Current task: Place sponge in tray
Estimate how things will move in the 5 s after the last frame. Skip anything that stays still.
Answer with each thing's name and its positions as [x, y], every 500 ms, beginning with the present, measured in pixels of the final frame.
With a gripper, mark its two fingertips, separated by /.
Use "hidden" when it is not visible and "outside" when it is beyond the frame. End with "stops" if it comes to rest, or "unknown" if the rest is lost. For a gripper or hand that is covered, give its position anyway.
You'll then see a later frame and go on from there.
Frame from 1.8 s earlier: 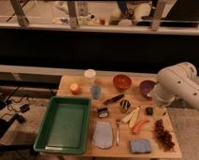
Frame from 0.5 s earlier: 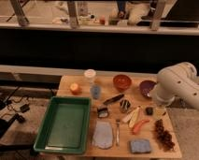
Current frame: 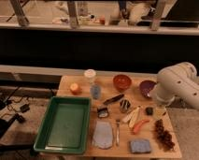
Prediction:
robot's right gripper: [155, 117]/[149, 94] [155, 117]/[149, 94] [155, 117]/[149, 94] [158, 121]/[153, 97] [159, 127]/[153, 102] [156, 135]/[150, 108] [161, 149]/[151, 119] [161, 149]/[151, 118] [161, 150]/[150, 120] [157, 156]/[145, 126] outside/[140, 132]

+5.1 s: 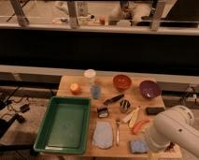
blue sponge: [140, 146] [140, 146] [140, 146] [140, 146] [140, 146] [140, 146] [140, 146] [140, 146] [140, 146] [140, 148] [140, 150]
robot's right gripper: outside/[139, 132] outside/[138, 135] outside/[138, 135] outside/[138, 136] outside/[138, 136] outside/[138, 136] outside/[138, 137] outside/[138, 137] outside/[138, 136] outside/[138, 139] [145, 158]/[138, 141]

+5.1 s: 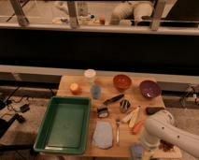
blue sponge: [140, 151] [140, 148] [138, 144] [125, 143] [110, 141] [107, 141] [99, 138] [80, 132] [63, 127] [56, 125] [58, 121]
robot's right gripper: [144, 158]/[138, 142] [141, 148]/[140, 144] [142, 142]/[141, 140] [126, 140]/[125, 138] [110, 138]/[109, 136] [110, 138]/[108, 136] [103, 136]/[102, 133] [81, 130]/[80, 128] [65, 126]/[64, 124] [58, 124]/[56, 122] [59, 120]/[58, 118]

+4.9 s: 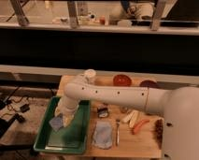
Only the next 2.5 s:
blue sponge: [58, 122] [57, 120] [57, 120] [56, 119] [59, 126] [64, 135]
robot's right gripper: [59, 120]/[58, 119] [58, 118]/[57, 116] [60, 120]/[55, 114] [65, 125]/[51, 109] stops

